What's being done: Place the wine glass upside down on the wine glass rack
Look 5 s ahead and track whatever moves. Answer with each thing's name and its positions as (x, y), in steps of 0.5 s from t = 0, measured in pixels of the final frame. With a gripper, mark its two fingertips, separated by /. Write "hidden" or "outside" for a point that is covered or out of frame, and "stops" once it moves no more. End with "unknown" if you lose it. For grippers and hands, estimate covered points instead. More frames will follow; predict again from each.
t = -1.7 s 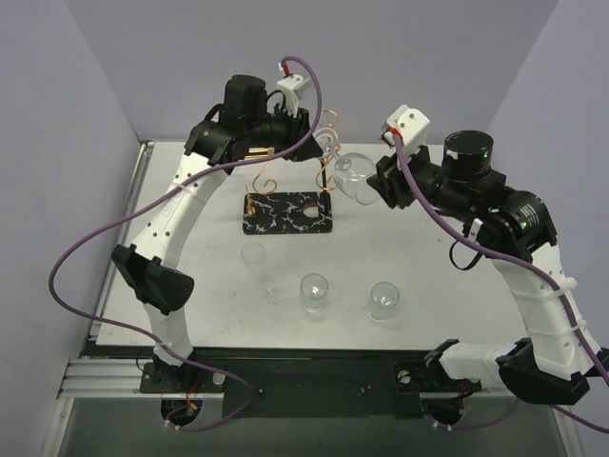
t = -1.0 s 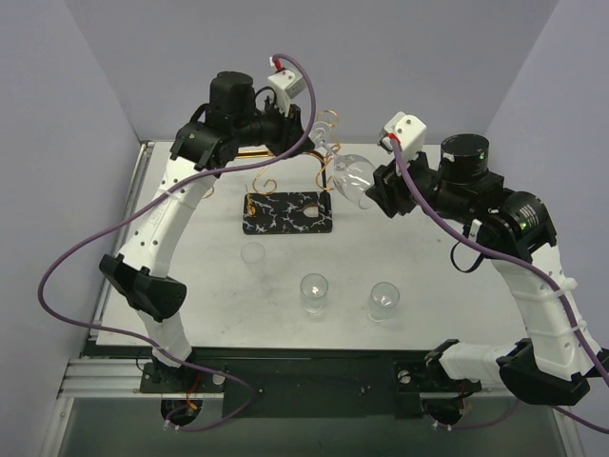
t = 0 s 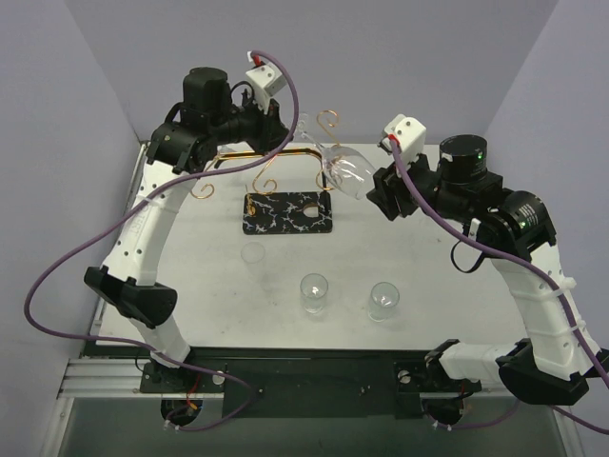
round clear wine glass: (340, 163) (289, 173) (238, 183) (199, 193) (211, 205) (227, 209) (231, 202) (220, 192) (211, 191) (210, 195) (214, 205)
robot's left gripper: (289, 134)/(292, 136) (232, 123)/(236, 126) (163, 140)/(167, 143) (153, 171)/(156, 175) (173, 184)/(175, 187) (200, 182)/(201, 185) (211, 171)/(212, 174) (195, 167)/(197, 170) (185, 166)/(186, 169) (181, 174)/(183, 177) (192, 181)/(194, 184)
robot's right gripper: (370, 191)/(381, 180) (391, 189)/(404, 178) (406, 192)/(420, 183) (411, 193)/(424, 185) (409, 197)/(423, 189) (408, 200)/(421, 192) (407, 200)/(420, 192) (406, 201)/(419, 193) stops

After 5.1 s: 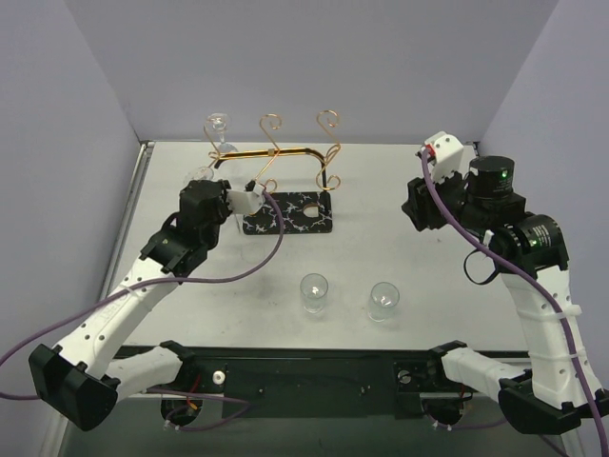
robot's left gripper: (193, 182)/(194, 185) (199, 189)/(201, 192) (201, 192)/(202, 195) (203, 188)/(206, 197) (205, 191)/(211, 207) (211, 179)/(227, 206) (224, 177)/(246, 204) (230, 182)/(253, 209) (234, 181)/(257, 207) (233, 185)/(256, 212) (234, 189)/(257, 215)
robot's right gripper: (406, 204)/(418, 196) (405, 206)/(417, 199) (404, 207)/(416, 200) (404, 208)/(417, 200) (408, 207)/(424, 199) (427, 196)/(449, 190) (415, 213)/(435, 204) (400, 270)/(413, 257) (422, 231)/(439, 223) (457, 185)/(475, 184) (454, 174)/(467, 176)

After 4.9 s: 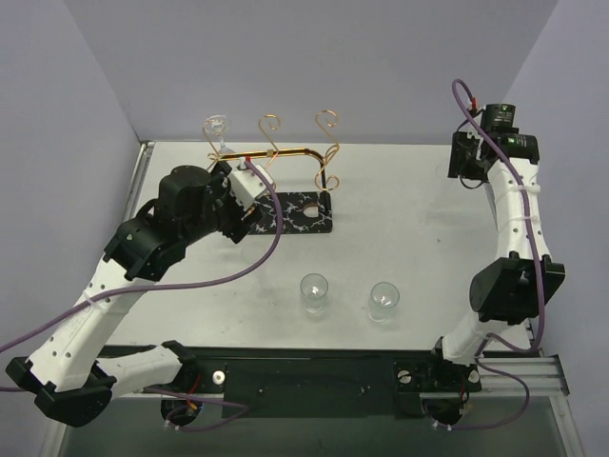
smooth clear champagne flute: (439, 189) (439, 189) (439, 189) (440, 189) (439, 180) (408, 174) (402, 180) (398, 187) (391, 188) (373, 182) (331, 140)
robot's left gripper: (234, 189)/(257, 215) (234, 189)/(256, 215) (234, 189)/(256, 215) (235, 188)/(257, 214) (258, 156)/(283, 179) (313, 152)/(336, 173) (335, 173)/(352, 190) (342, 185)/(352, 194) (348, 189)/(348, 189) (338, 179)/(338, 179) (261, 126)/(261, 126)
robot's right gripper: (454, 177)/(468, 178) (455, 171)/(466, 173) (455, 175)/(462, 175) (455, 178)/(455, 178) (465, 165)/(465, 165) (434, 158)/(434, 158) (429, 169)/(429, 169) (426, 171)/(426, 171) (420, 183)/(424, 181) (409, 205)/(424, 192) (413, 206)/(430, 193)

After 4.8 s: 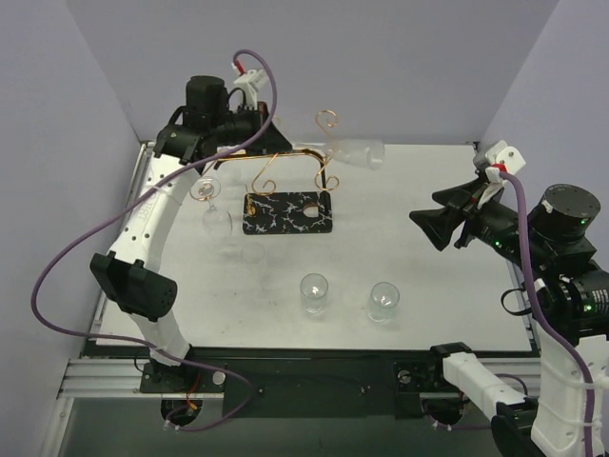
smooth clear champagne flute: (340, 150) (319, 124) (298, 97) (283, 108) (278, 135) (277, 141) hidden hidden (267, 134) (272, 134) (276, 145)
robot's left gripper: (291, 147)/(291, 147) (218, 79)/(218, 79) (231, 65)/(231, 65) (264, 84)/(264, 84) (268, 113)/(268, 113) (269, 120)/(269, 120) (264, 116)/(264, 116) (253, 117)/(253, 117) (253, 109)/(253, 109) (262, 111)/(262, 111) (269, 122)/(269, 122)
robot's right gripper: (413, 206)/(429, 193) (412, 208)/(428, 195) (410, 211)/(426, 199) (414, 218)/(431, 206) (414, 217)/(431, 206) (414, 218)/(430, 207) (412, 221)/(428, 209) stops

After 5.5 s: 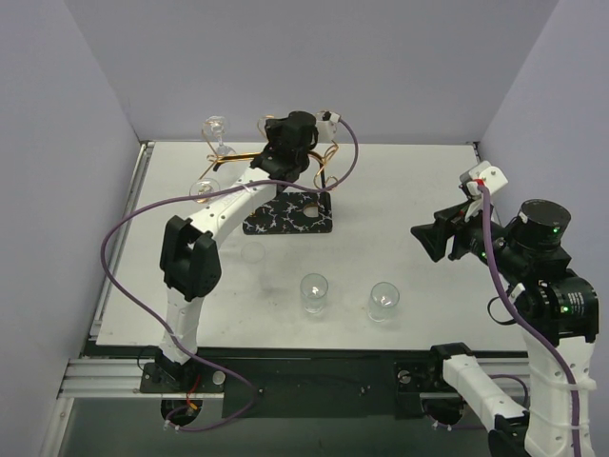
ribbed clear champagne flute: (258, 269) (258, 269) (258, 269) (258, 269) (258, 269) (258, 269) (258, 269) (258, 269) (253, 244) (263, 216) (291, 193)
robot's left gripper: (268, 121)/(269, 126) (266, 120)/(271, 129) (264, 122)/(271, 136) (259, 134)/(268, 147) (242, 179)/(255, 199) (234, 227)/(249, 252) (237, 237)/(250, 256) (245, 243)/(252, 253) (246, 243)/(246, 243) (236, 188)/(236, 188) (270, 171)/(270, 171)
robot's right gripper: (415, 223)/(432, 212) (416, 224)/(432, 213) (416, 224)/(432, 213) (414, 226)/(430, 216) (406, 235)/(427, 222) (403, 236)/(424, 224) (403, 237)/(424, 225) (403, 238)/(423, 226) (403, 238)/(423, 226) (393, 234)/(412, 219) (359, 221)/(372, 204)

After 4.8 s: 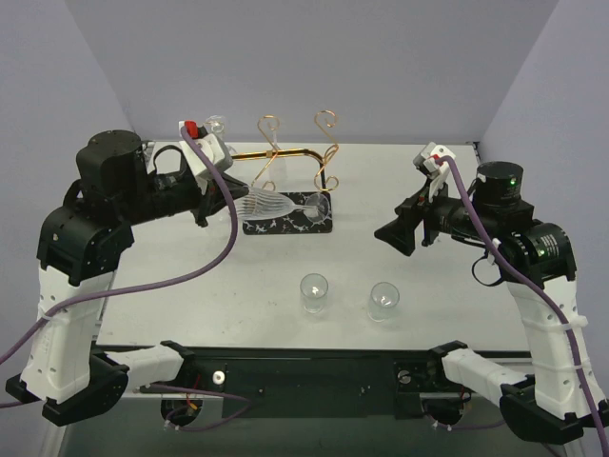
ribbed clear champagne flute: (277, 205) (305, 181) (305, 179) (303, 187) (308, 190) (326, 186) (345, 181) (372, 162) (407, 133) (377, 103) (337, 114)
robot's left gripper: (248, 188)/(248, 188) (277, 164)/(277, 164) (278, 163)/(278, 163) (279, 170)/(279, 170) (279, 176)/(279, 176) (280, 181)/(285, 191) (274, 170)/(289, 203) (252, 158)/(276, 187) (235, 147)/(264, 172) (227, 144)/(258, 168) (216, 141)/(249, 164)
robot's right gripper: (377, 229)/(393, 210) (353, 218)/(364, 205) (358, 209)/(368, 199) (357, 204)/(364, 198) (363, 198)/(363, 198) (375, 191)/(375, 191) (398, 183)/(398, 183) (439, 153)/(439, 153) (464, 125)/(464, 125) (404, 116)/(404, 116) (365, 117)/(365, 117)

